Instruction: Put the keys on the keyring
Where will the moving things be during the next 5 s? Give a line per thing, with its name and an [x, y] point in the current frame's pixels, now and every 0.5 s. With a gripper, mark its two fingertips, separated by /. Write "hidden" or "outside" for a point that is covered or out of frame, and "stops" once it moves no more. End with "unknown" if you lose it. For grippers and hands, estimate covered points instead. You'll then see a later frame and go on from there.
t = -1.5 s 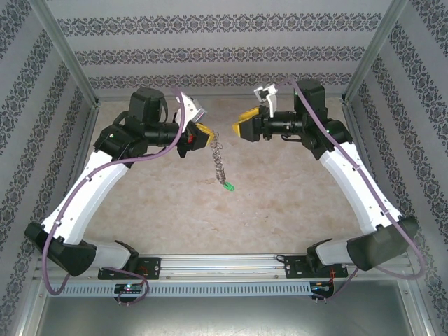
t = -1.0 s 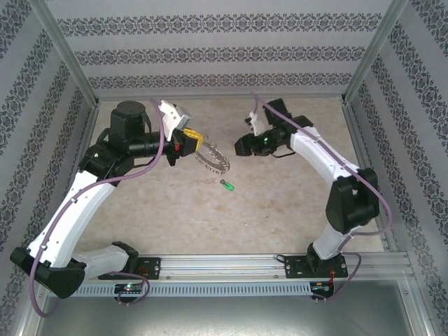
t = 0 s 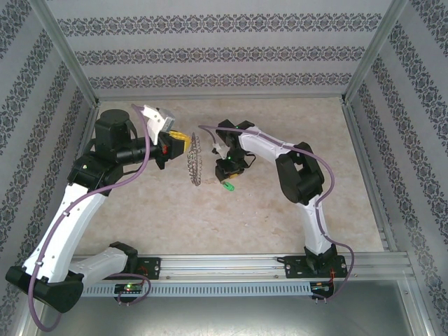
robot's right gripper: [222, 181]/[230, 178] [222, 186]/[227, 183] [223, 185]/[224, 184] [217, 178]/[223, 176] [214, 182]/[219, 181] [214, 185]/[219, 184] [214, 185]/[219, 184] [213, 186]/[219, 185] [214, 183]/[220, 180] [213, 183]/[219, 178] [213, 181]/[219, 175]

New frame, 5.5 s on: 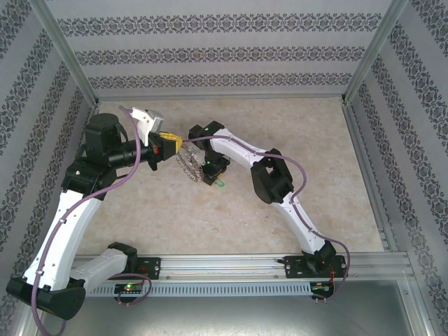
metal disc with keyrings: [190, 160] [191, 159] [191, 159] [190, 159] [189, 159] [189, 155] [190, 150] [189, 145] stops
key with green tag: [218, 182] [220, 184] [220, 184] [220, 184] [220, 183] [217, 172] [213, 159] [206, 148] [199, 142] [198, 138] [194, 134]
robot's left gripper: [181, 141]/[181, 141] [181, 141]/[181, 141] [182, 141]/[182, 141] [182, 141]/[182, 141] [182, 141]/[182, 141] [181, 143]/[181, 143] [181, 140]/[181, 140] [180, 124]/[180, 124] [183, 127]/[183, 127] stops
robot's right gripper: [212, 184]/[217, 179] [215, 185]/[219, 182] [215, 184]/[219, 180] [214, 182]/[218, 179] [215, 181]/[218, 179] [216, 180]/[216, 180] [216, 166]/[216, 166] [209, 144]/[210, 143] [197, 138]/[197, 137] [201, 127]/[201, 126] [195, 128]/[195, 127]

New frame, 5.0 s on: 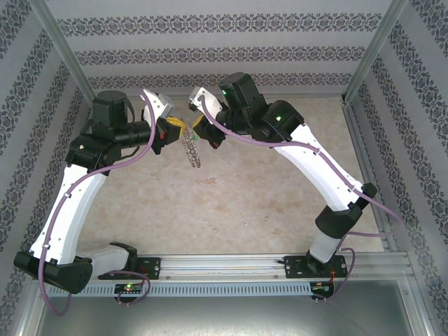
metal disc with keyrings: [190, 146] [190, 147] [187, 148] [189, 147] [190, 146] [190, 146] [187, 149] [192, 148] [195, 145] [198, 141] [197, 139]
key with green tag: [194, 134] [191, 133] [189, 132] [189, 129] [189, 128] [189, 129] [189, 134] [190, 135] [196, 130] [199, 124] [208, 163]
robot's left gripper: [185, 127]/[185, 127] [186, 127]/[186, 127] [184, 127]/[184, 127] [183, 127]/[183, 127] [183, 127]/[183, 127] [183, 126]/[183, 126] [183, 128]/[183, 128] [185, 129]/[185, 129] [188, 123]/[188, 123] [191, 114]/[191, 114] [193, 109]/[193, 109]
robot's right gripper: [195, 128]/[195, 127] [191, 128]/[191, 128] [190, 125]/[190, 124] [192, 123]/[192, 122] [191, 121]/[192, 121] [192, 124]/[193, 124] [192, 129]/[193, 128] [198, 128]/[203, 124] [198, 119]/[203, 108] [195, 118]/[197, 110] [195, 115]/[196, 111]

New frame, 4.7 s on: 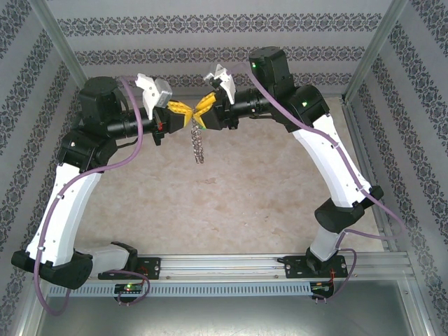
metal disc with keyrings: [197, 140] [196, 138] [195, 140] [192, 144] [184, 150] [181, 159] [181, 166] [178, 167] [181, 167] [183, 165] [184, 163]
key with green tag: [198, 124] [215, 189] [221, 219] [220, 224] [220, 224] [220, 224] [220, 224] [220, 224] [220, 224] [217, 219] [214, 213]
robot's left gripper: [192, 112]/[192, 112] [193, 108]/[193, 108] [192, 107]/[192, 107] [185, 123]/[185, 123] [176, 132]/[176, 132] [171, 144]/[171, 144] [172, 148]/[172, 148] [171, 148]/[171, 148] [170, 150]/[170, 150] [170, 150]/[170, 150] [173, 146]/[173, 146]
robot's right gripper: [195, 118]/[197, 111] [195, 114]/[196, 111] [196, 118]/[200, 106] [222, 138]/[239, 128] [217, 195]/[233, 195] [217, 207]/[230, 207] [214, 216]/[225, 216] [216, 217]/[222, 217] [217, 217]/[220, 217] [217, 218]/[220, 218] [216, 215]/[217, 215]

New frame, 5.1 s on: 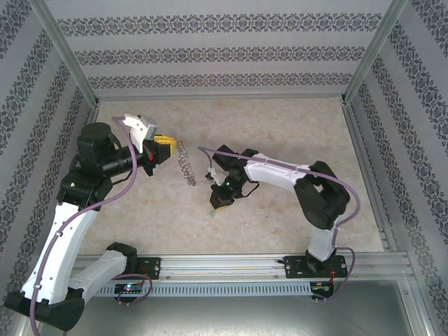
metal disc with keyrings: [185, 163] [188, 144] stops
key with green tag: [214, 212] [217, 163] [213, 129] [205, 128] [198, 127] [192, 126] stops
robot's left gripper: [175, 143]/[175, 143] [182, 123]/[182, 123] [182, 119]/[182, 119] stops
robot's right gripper: [214, 209]/[215, 209] [220, 161]/[220, 161] [213, 123]/[213, 122] [199, 124]/[200, 124] [197, 123]/[197, 122] [192, 120]/[192, 120] [194, 119]/[194, 118] [191, 121]/[191, 120] stops

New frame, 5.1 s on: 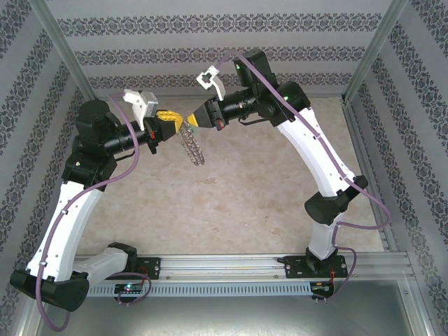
metal disc with keyrings: [190, 143] [190, 144] [189, 144] [191, 156] [194, 183] [199, 198] [204, 197] stops
key with green tag: [190, 125] [193, 126] [196, 126] [205, 130] [221, 138] [234, 144] [244, 146] [254, 149] [257, 152] stops
robot's left gripper: [182, 118]/[182, 118] [181, 118]/[181, 118] [181, 118]/[181, 118] [183, 124]/[183, 124] [189, 165]/[189, 165] [200, 184]/[200, 184] [215, 177]/[215, 177] [227, 179]/[227, 179] [227, 185]/[227, 185] [225, 183]/[227, 185] [222, 186]/[227, 189]
robot's right gripper: [190, 121]/[190, 121] [190, 122]/[191, 122] [200, 124]/[200, 124] [208, 126]/[209, 126] [227, 134]/[227, 134] [237, 139]/[238, 139] [247, 141]/[247, 141] [256, 145]/[257, 145] [261, 149]/[262, 149] stops

